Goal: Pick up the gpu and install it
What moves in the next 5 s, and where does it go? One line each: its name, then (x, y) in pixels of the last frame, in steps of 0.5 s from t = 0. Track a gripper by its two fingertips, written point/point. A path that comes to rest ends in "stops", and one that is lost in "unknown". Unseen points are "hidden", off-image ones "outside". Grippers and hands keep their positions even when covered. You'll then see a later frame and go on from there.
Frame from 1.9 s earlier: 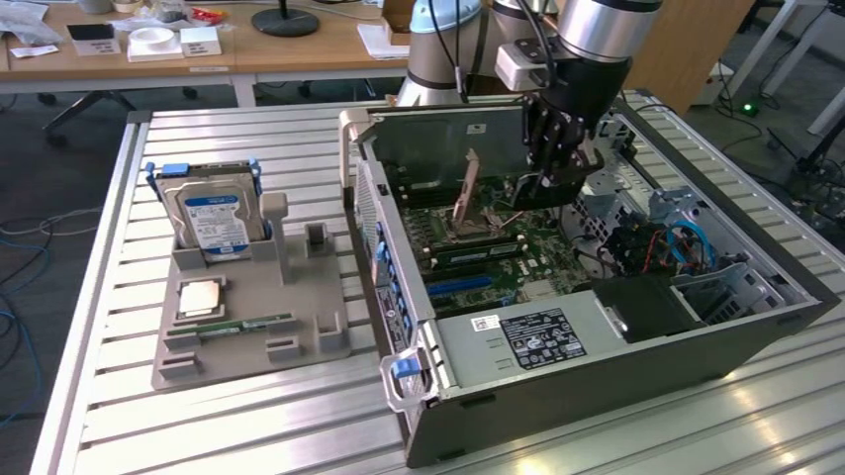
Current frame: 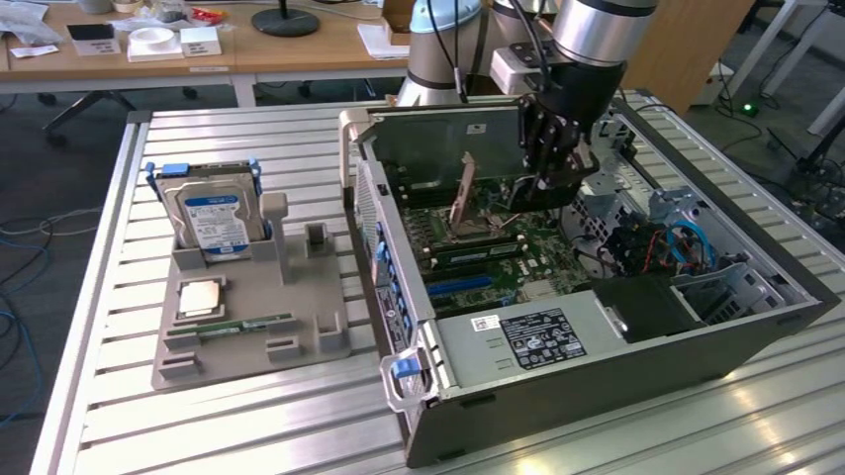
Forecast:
graphics card with metal bracket: (515, 195) (515, 196) (514, 197) (512, 197) (510, 198) (508, 201) (507, 205) (507, 208) (507, 211) stops
gripper: (528, 189)/(534, 198) (528, 189)/(534, 198) (527, 190)/(533, 199) (526, 190)/(532, 200) (524, 191)/(530, 200) (522, 193)/(528, 202) (521, 196)/(526, 206) (520, 200)/(526, 209) (522, 203)/(527, 212) stops

